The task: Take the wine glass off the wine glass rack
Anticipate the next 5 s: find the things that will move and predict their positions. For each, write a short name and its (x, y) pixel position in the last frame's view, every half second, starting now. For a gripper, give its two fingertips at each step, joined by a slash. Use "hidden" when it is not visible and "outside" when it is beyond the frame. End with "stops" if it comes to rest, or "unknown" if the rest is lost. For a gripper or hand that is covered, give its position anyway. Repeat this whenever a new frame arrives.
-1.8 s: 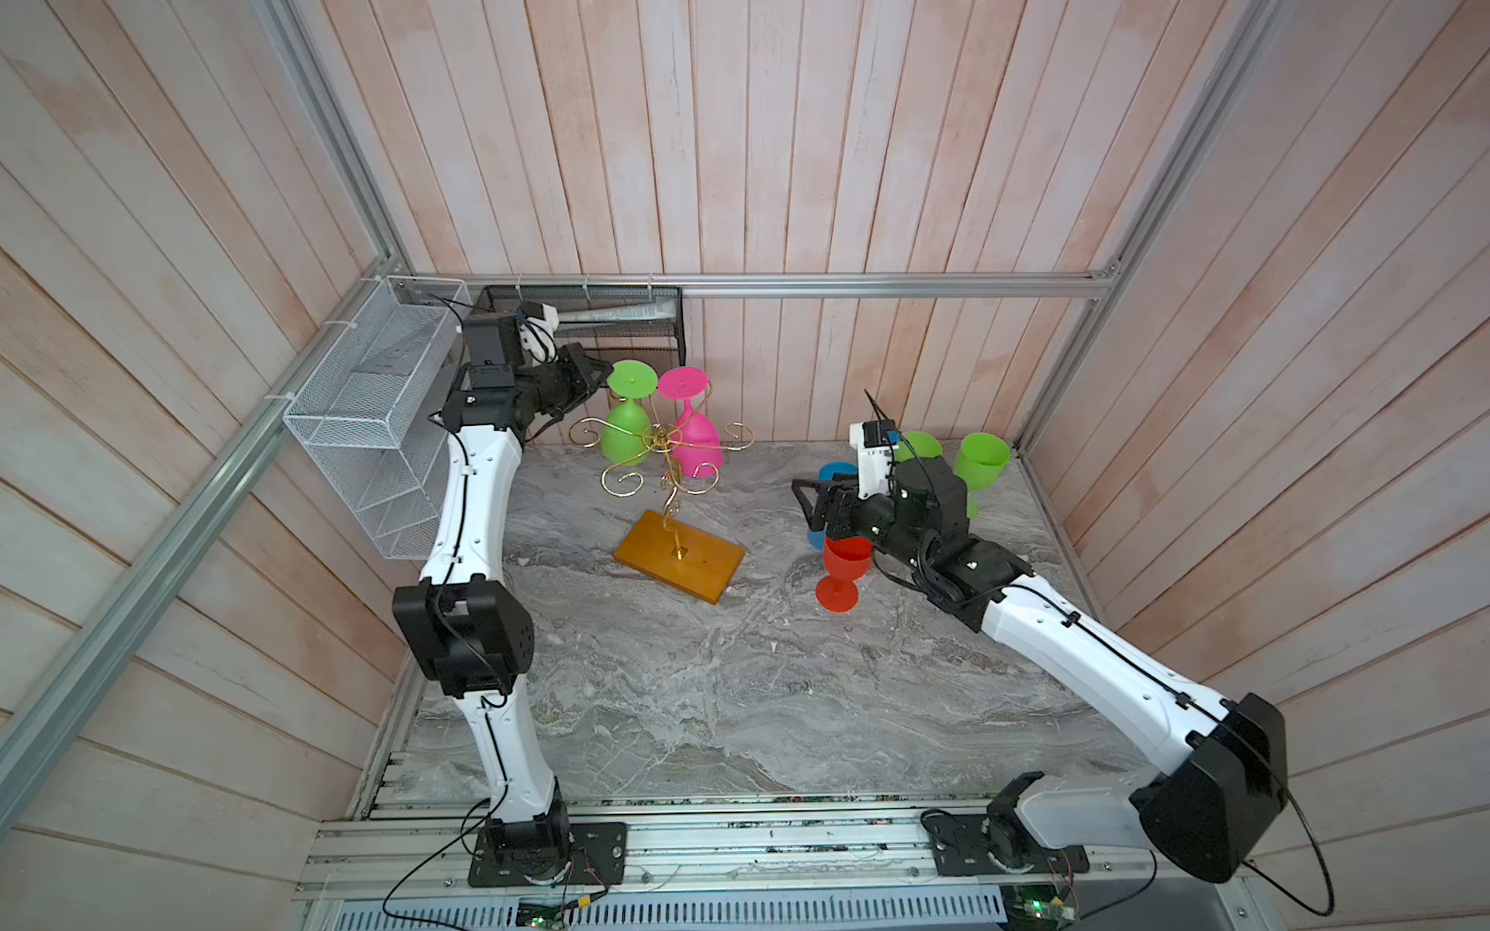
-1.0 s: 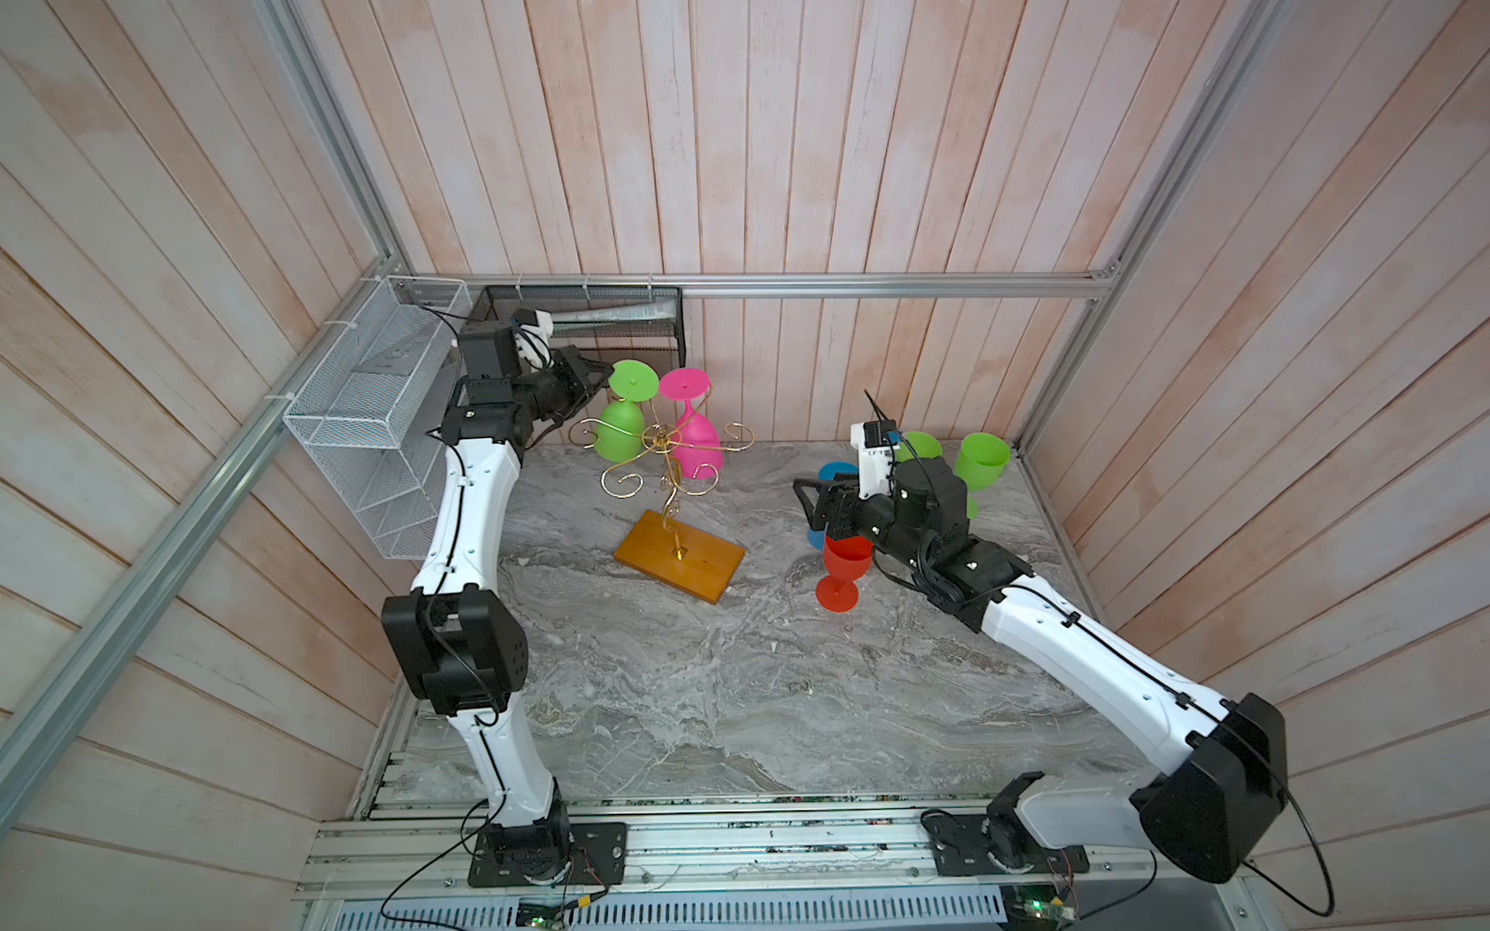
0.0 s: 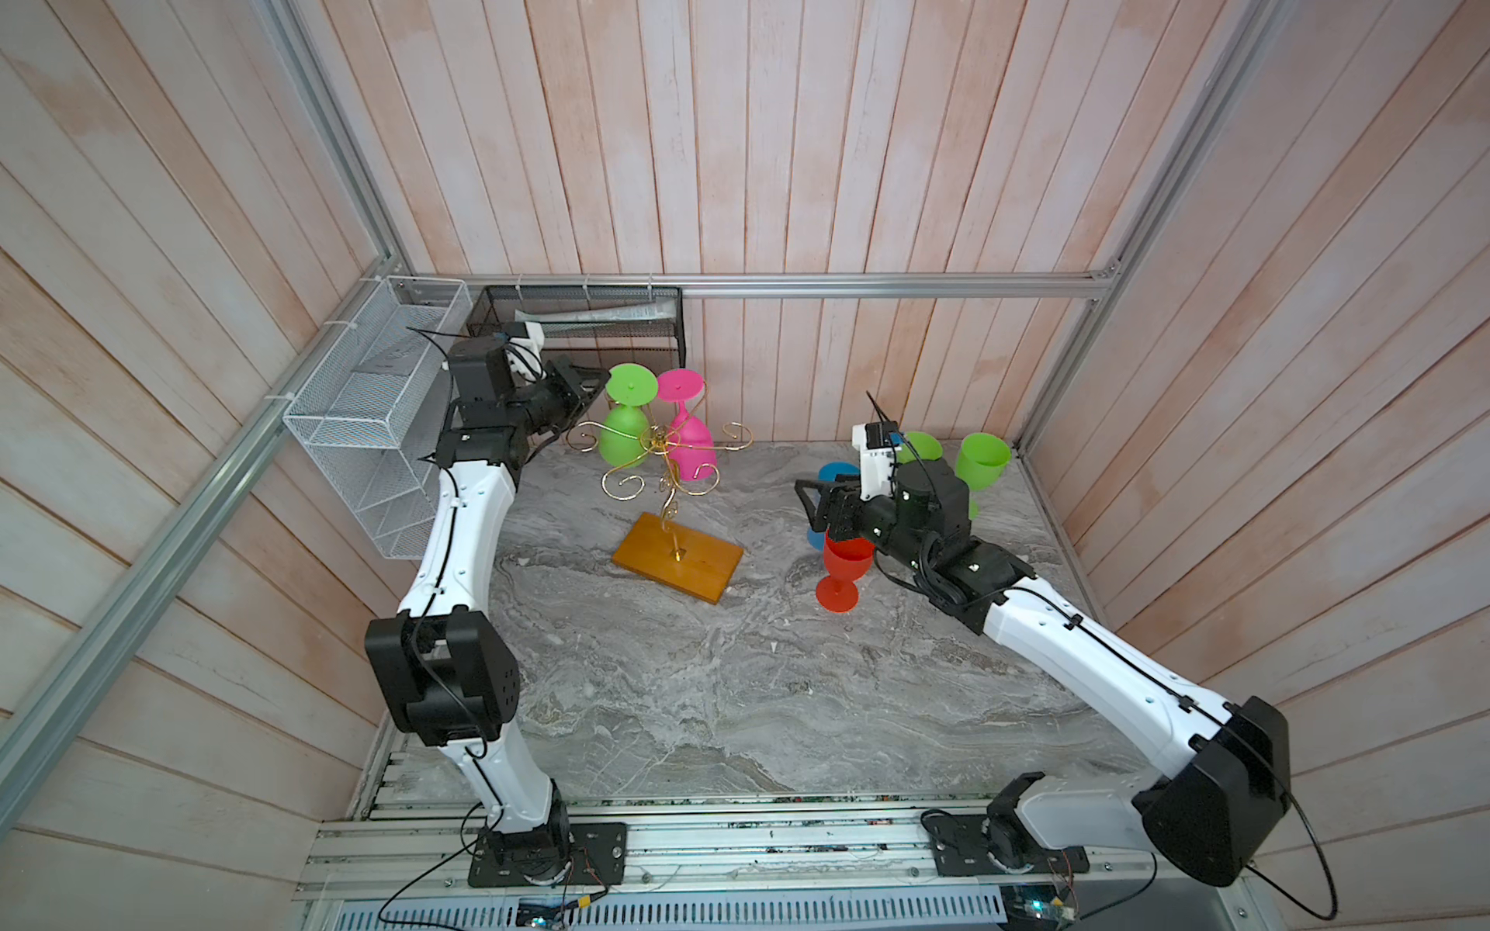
green wine glass: (626, 421) (624, 423) (602, 428) (562, 400) (580, 335) (734, 339) (828, 405) (856, 427) (865, 432) (880, 435) (893, 443)
robot's left gripper: (608, 373)/(608, 372) (606, 375)/(606, 374) (583, 381)/(583, 381) (543, 356)/(543, 356) (555, 302)/(555, 302) (736, 327)/(736, 328) (851, 411)/(852, 412) (890, 443)/(891, 444) (920, 497)/(921, 498) (931, 506)/(932, 506) (938, 518)/(938, 518)
robot's right gripper: (798, 483)/(834, 479) (798, 483)/(834, 479) (803, 482)/(840, 477) (810, 482)/(846, 478) (833, 470)/(867, 472) (940, 452)/(966, 468) (933, 470)/(950, 489) (955, 469)/(966, 496) (970, 470)/(973, 502) (968, 477)/(970, 511) (963, 482)/(965, 513)

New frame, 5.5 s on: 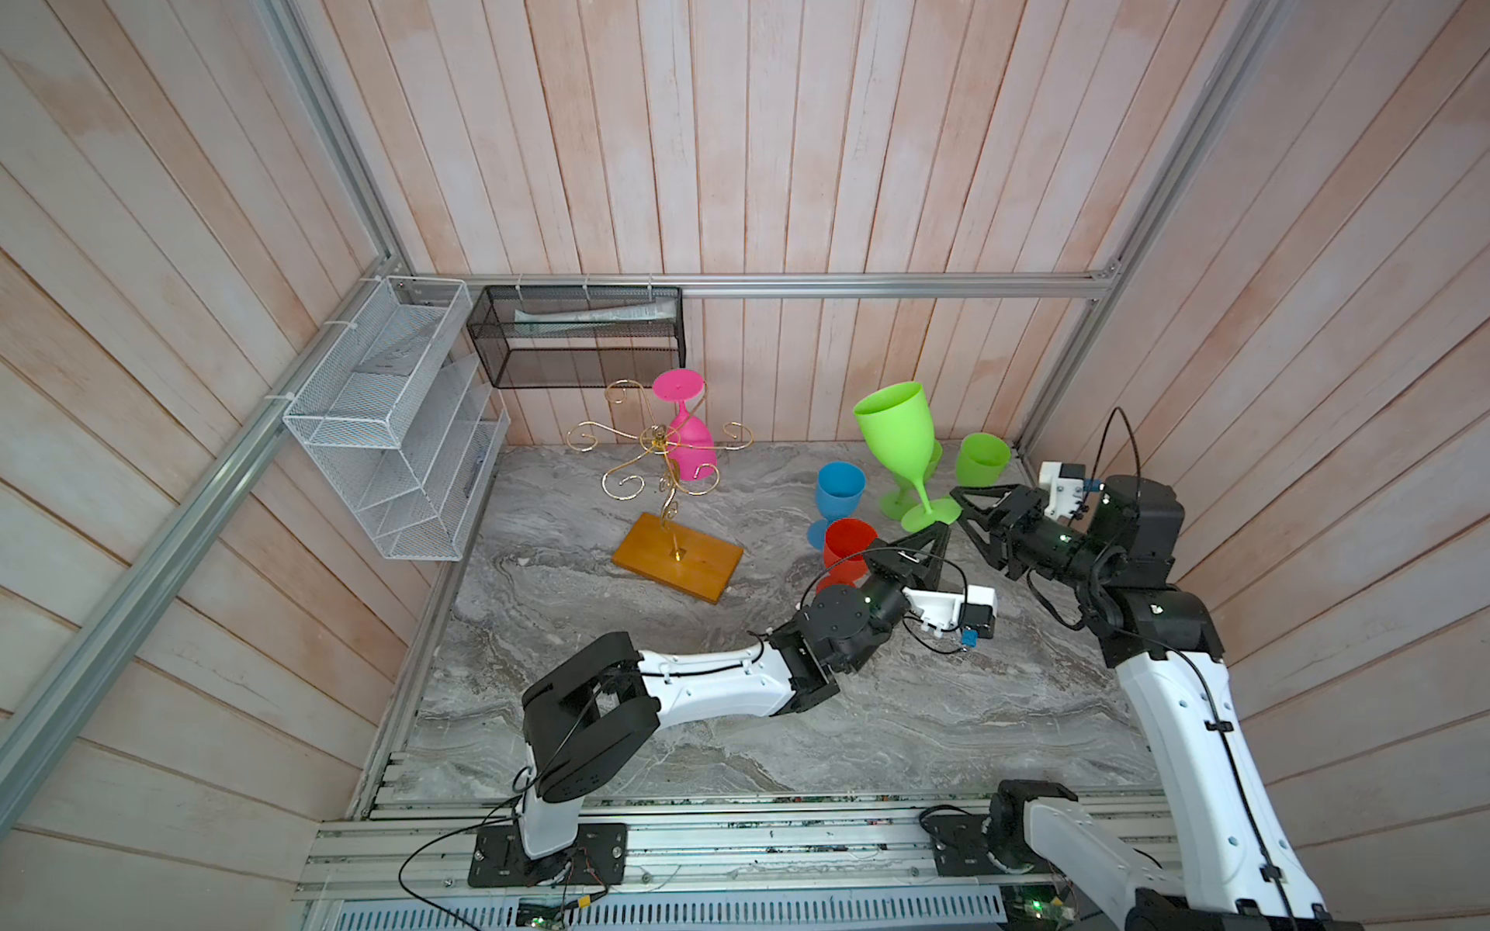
green wine glass: (903, 447) (903, 454) (908, 452) (927, 439) (941, 436) (946, 454) (947, 467) (946, 471) (949, 474) (941, 474) (912, 505)
robot's left gripper: (945, 525)/(945, 526) (947, 531)/(947, 531) (938, 512)/(950, 541) (918, 490)/(943, 528) (890, 465)/(934, 516) (868, 443)/(908, 495) (907, 455)/(932, 504) (915, 444)/(935, 486) (927, 471)/(937, 492) (930, 483)/(931, 484) (911, 482)/(912, 483)
robot's right gripper: (955, 491)/(958, 513) (944, 503)/(944, 504) (958, 502)/(958, 503) (973, 485)/(973, 486) (990, 470)/(990, 471) (995, 500)/(995, 501) (1006, 501)/(1006, 502) (1004, 506)/(1005, 507) (1006, 503)/(1007, 504) (1002, 499)/(1009, 508) (1014, 483)/(1041, 512)

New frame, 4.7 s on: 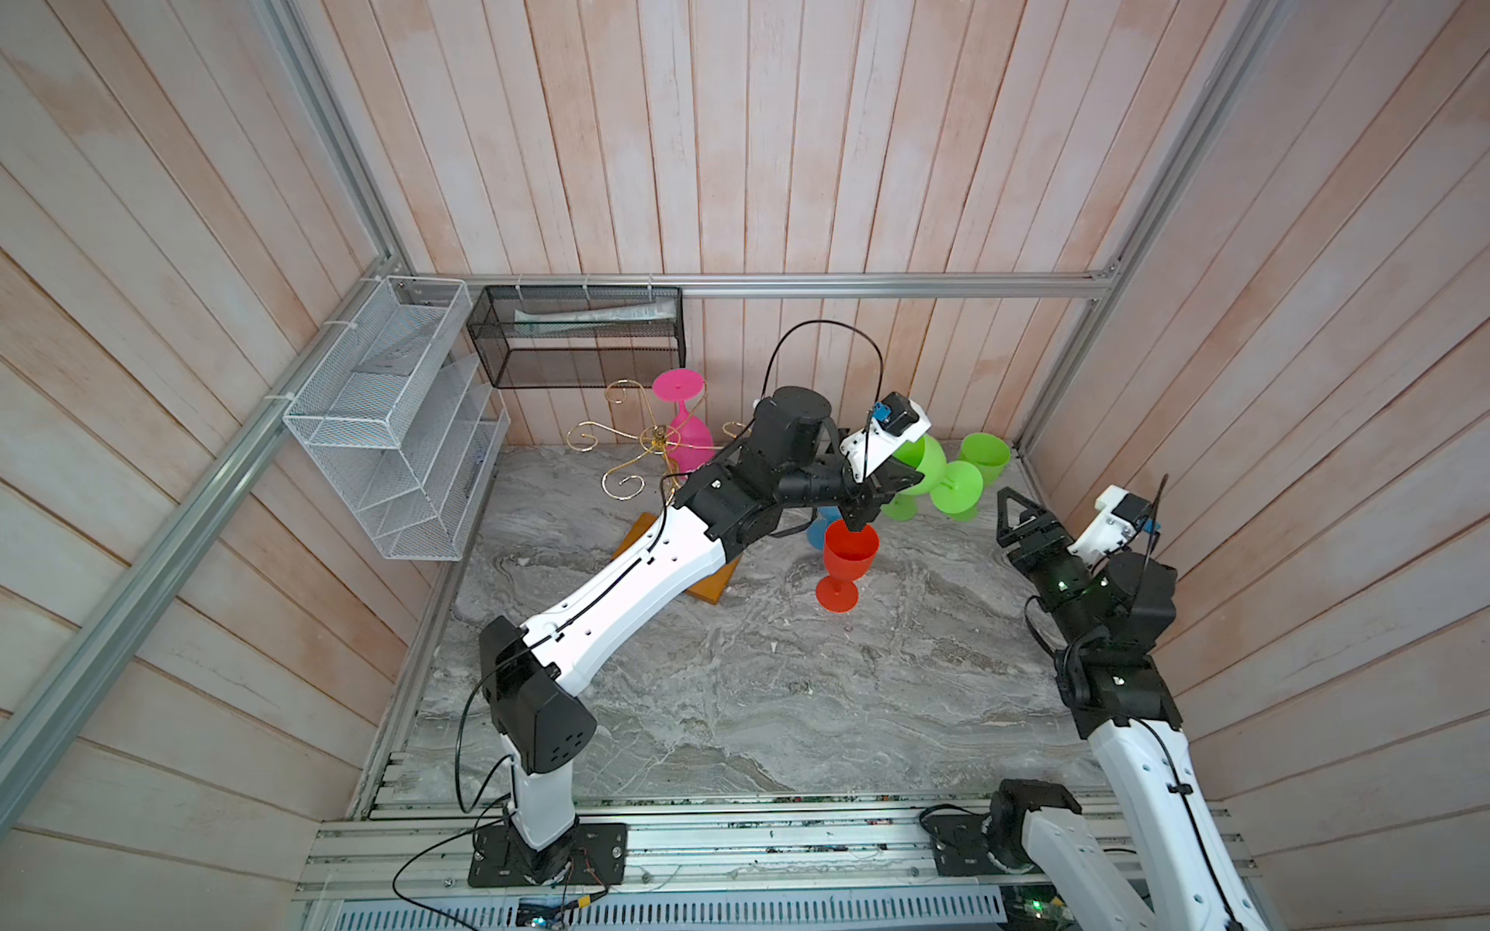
green wine glass: (929, 472) (902, 527) (828, 597) (768, 607) stops
robot's left gripper: (921, 476)/(921, 477) (899, 499)/(899, 500) (812, 603)/(813, 604) (779, 597)/(780, 598) (797, 589)/(798, 590) (791, 582)/(810, 598) (777, 520)/(822, 552) (666, 448)/(725, 465) (569, 476)/(629, 483) (539, 466)/(599, 467) (471, 469)/(532, 460)
robot's right gripper: (1005, 491)/(1024, 512) (1017, 484)/(1045, 515) (1017, 461)/(1046, 495) (978, 462)/(1011, 490) (977, 464)/(1011, 491) (976, 464)/(1012, 491) (970, 459)/(1007, 483) (851, 425)/(896, 429) (787, 449)/(834, 441) (764, 452)/(811, 440) (751, 442)/(796, 433)

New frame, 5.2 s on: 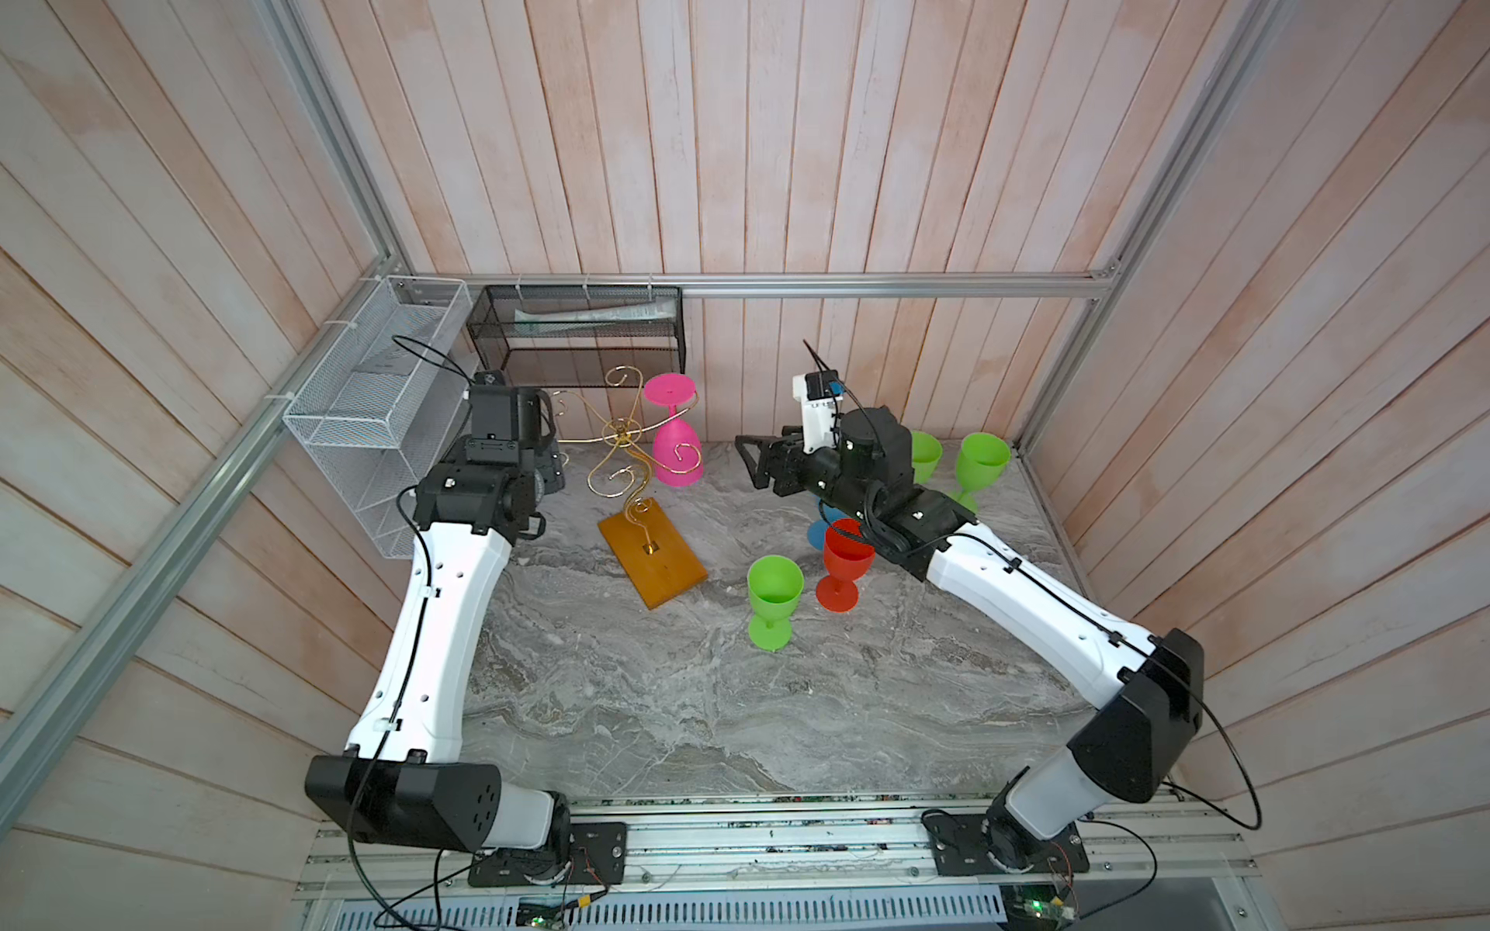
robot's left gripper: (474, 467)/(535, 458) (480, 465)/(540, 456) (482, 462)/(542, 453) (484, 460)/(544, 451) (502, 450)/(563, 442) (548, 456)/(605, 454) (559, 469)/(612, 469) stops
robot's right gripper: (737, 441)/(780, 432) (702, 439)/(745, 430) (675, 476)/(719, 461) (646, 511)/(691, 492) (696, 475)/(741, 462) (740, 410)/(759, 416) (699, 398)/(709, 408) (677, 399)/(688, 408) (680, 398)/(691, 407) (676, 406)/(681, 410) (673, 402)/(674, 403)

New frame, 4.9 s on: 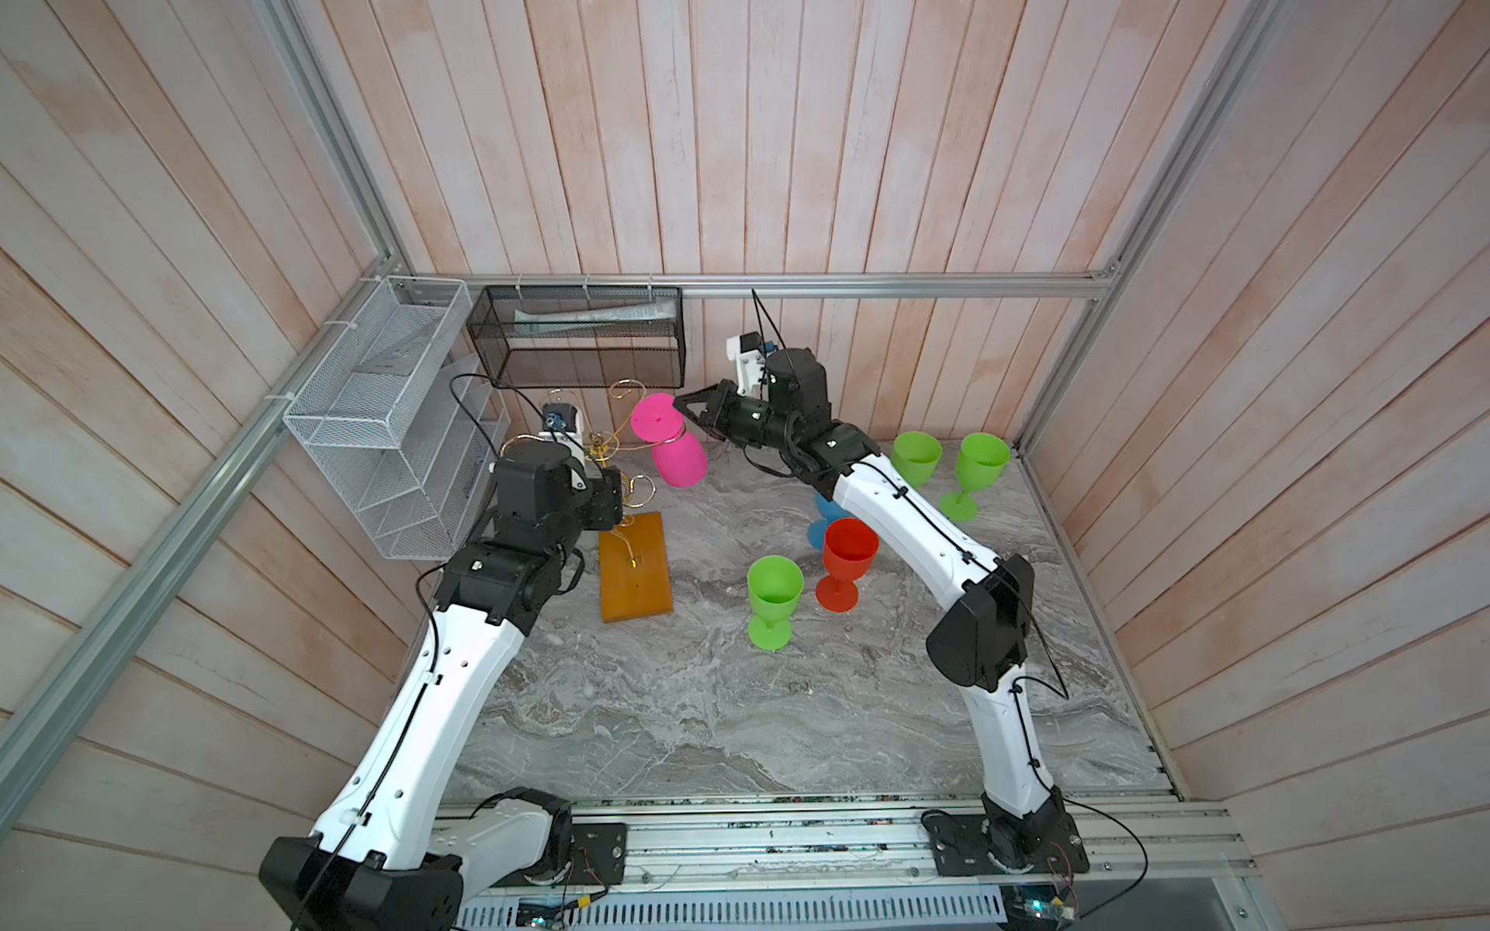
pink wine glass: (673, 445) (678, 442) (680, 442) (684, 445) (679, 448) (658, 442) (654, 425) (708, 396) (779, 403) (843, 431) (857, 441)
robot's left gripper: (563, 470)/(614, 471) (563, 469)/(614, 471) (563, 469)/(614, 470) (563, 469)/(614, 470) (563, 469)/(614, 470) (564, 469)/(615, 471) (566, 470)/(617, 472) (564, 471)/(617, 473) (570, 454)/(635, 459) (665, 471)/(726, 470) (730, 497)/(764, 472)
robot's right gripper: (673, 402)/(674, 402) (676, 402)/(677, 402) (685, 399)/(685, 400) (690, 406)/(691, 407) (692, 407)/(692, 407) (663, 399)/(663, 400) (653, 388)/(653, 389) (702, 360)/(703, 360) (782, 363)/(782, 363) (835, 437)/(836, 437) (846, 470)/(847, 470)

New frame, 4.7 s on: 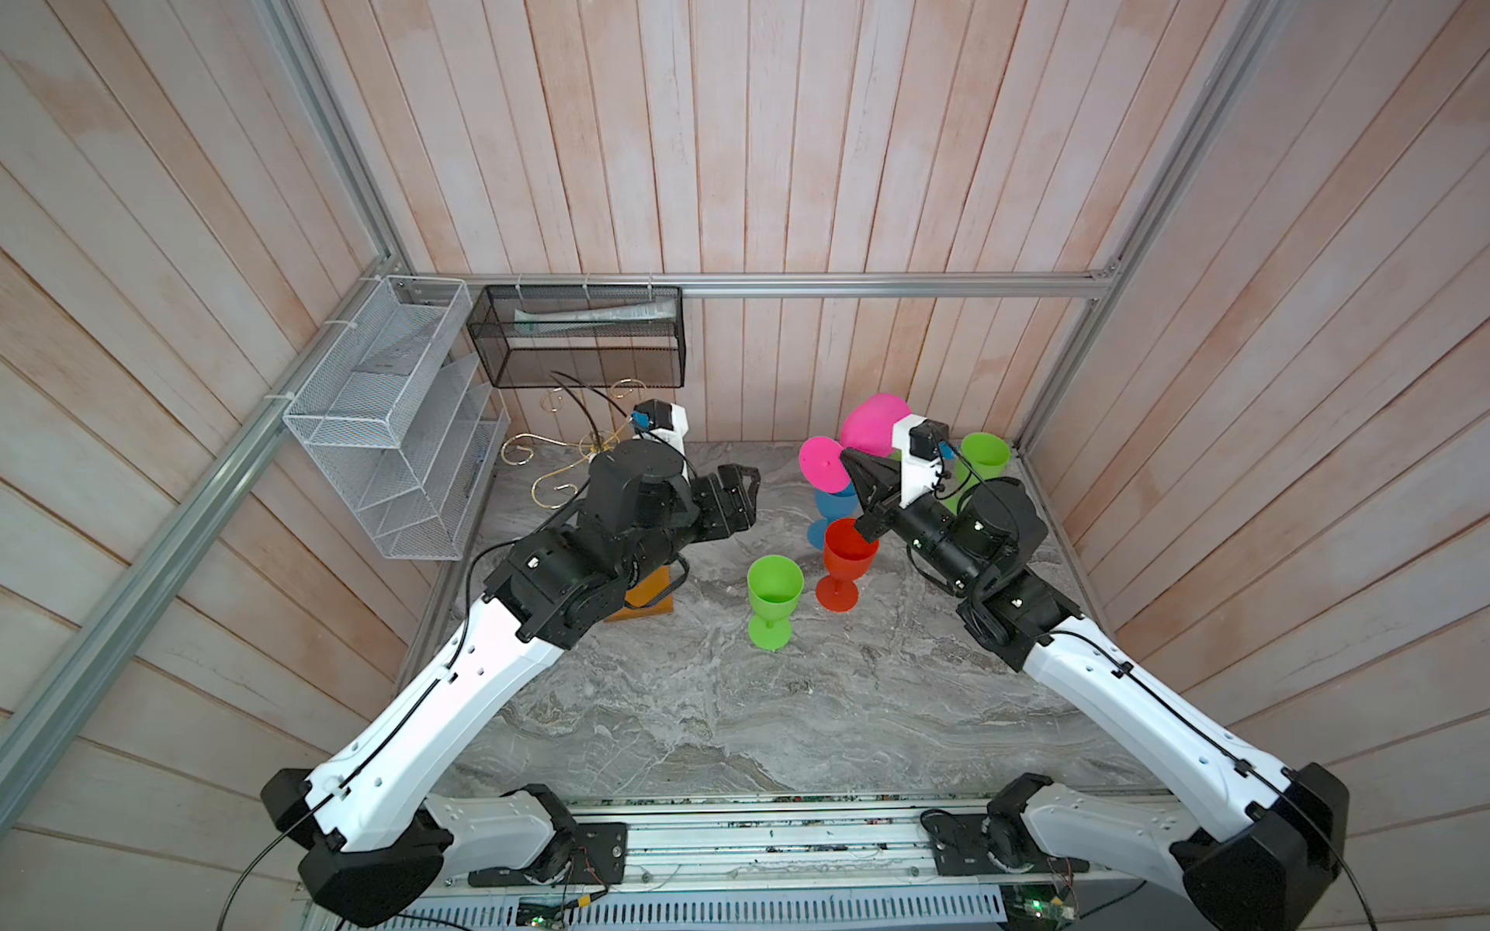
pink wine glass: (861, 440) (854, 441) (847, 442) (845, 441) (843, 449) (827, 464) (806, 478) (796, 486) (792, 495) (787, 506) (778, 512)
robot's left gripper: (701, 487)/(757, 476) (733, 504)/(762, 472) (770, 505)/(793, 471) (778, 510)/(792, 488) (784, 506)/(786, 503) (762, 513)/(763, 511) (751, 523)/(752, 521) (733, 532)/(734, 531) (729, 538)/(729, 537) (729, 545)/(730, 544) (720, 548)/(721, 547)
robot's right gripper: (843, 453)/(844, 453) (835, 489)/(835, 489) (812, 508)/(813, 507) (807, 513)/(807, 512) (795, 526)/(795, 526) (798, 543)/(815, 521) (826, 500)/(849, 477) (837, 491)/(857, 471) (832, 489)/(850, 466) (818, 504)/(832, 479) (799, 510)/(807, 495)

